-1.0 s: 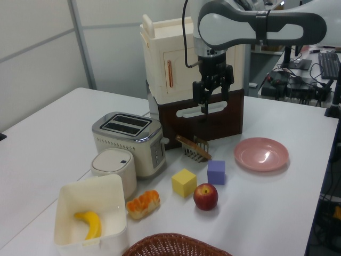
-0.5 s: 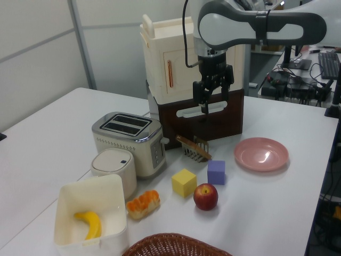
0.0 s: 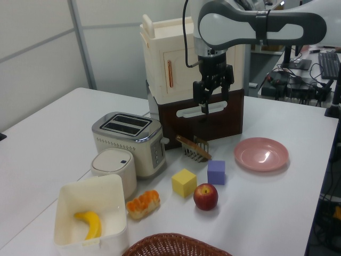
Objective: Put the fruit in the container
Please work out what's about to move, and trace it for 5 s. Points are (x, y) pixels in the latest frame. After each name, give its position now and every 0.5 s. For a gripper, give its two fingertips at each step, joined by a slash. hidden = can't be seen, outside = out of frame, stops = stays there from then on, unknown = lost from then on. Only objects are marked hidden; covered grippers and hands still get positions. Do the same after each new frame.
red apple: (206, 197) (206, 197) (206, 197) (206, 197) (206, 197) (206, 197) (205, 198) (204, 198) (181, 178) (142, 161) (109, 174)
gripper: (225, 100)/(206, 113) (226, 110)/(207, 122) (219, 141)/(197, 152) (219, 161)/(198, 172) (212, 178)/(191, 189) (210, 183)/(190, 195) (212, 188)/(192, 200) (212, 191)/(195, 201) (196, 172)/(176, 179) (153, 155)/(130, 160) (119, 165)/(95, 172)

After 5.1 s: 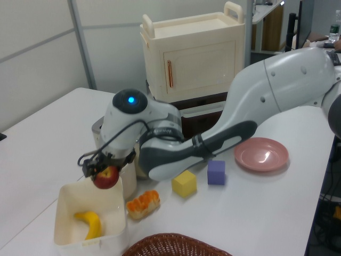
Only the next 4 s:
red apple: (106, 176) (100, 186) (105, 204) (107, 212) (107, 209) (120, 209) (127, 214) stops
yellow banana: (92, 223) (92, 223) (91, 223) (90, 226) (92, 225) (103, 225) (109, 230) stops
cream plastic container: (91, 219) (91, 219) (91, 219) (91, 218) (97, 217) (111, 217) (116, 220) stops
orange-topped bread roll: (143, 204) (143, 204) (143, 204) (143, 204) (146, 204) (154, 202) (157, 202) stops
brown wicker basket: (175, 247) (175, 247) (175, 247) (175, 247) (176, 248) (182, 249) (185, 251) stops
gripper: (117, 168)/(93, 176) (111, 177)/(87, 187) (114, 191)/(91, 203) (116, 189)/(90, 203) (126, 187)/(100, 202) (176, 155)/(156, 174) (188, 131)/(167, 149) (206, 114)/(186, 130) (220, 105)/(200, 118)

